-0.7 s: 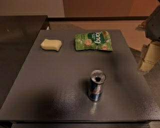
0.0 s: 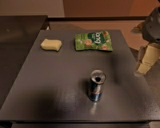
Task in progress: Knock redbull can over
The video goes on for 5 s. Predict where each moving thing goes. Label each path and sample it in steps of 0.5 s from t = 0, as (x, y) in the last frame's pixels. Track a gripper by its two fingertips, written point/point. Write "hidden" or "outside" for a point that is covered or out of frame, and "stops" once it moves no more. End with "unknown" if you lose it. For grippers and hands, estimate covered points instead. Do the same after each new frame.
blue and silver Red Bull can: (96, 86) (96, 86) (96, 86) (96, 86) (96, 86) (96, 84) (95, 79) (94, 75) (92, 72) stops
robot gripper: (132, 31)/(138, 75) (117, 41)/(127, 86) (102, 51)/(116, 97) (95, 56)/(111, 106) (91, 65)/(101, 101) (88, 71)/(92, 93) (86, 68)/(89, 87) (84, 66)/(87, 83) (81, 66)/(85, 81) (82, 67)/(86, 82) (82, 67)/(86, 82)

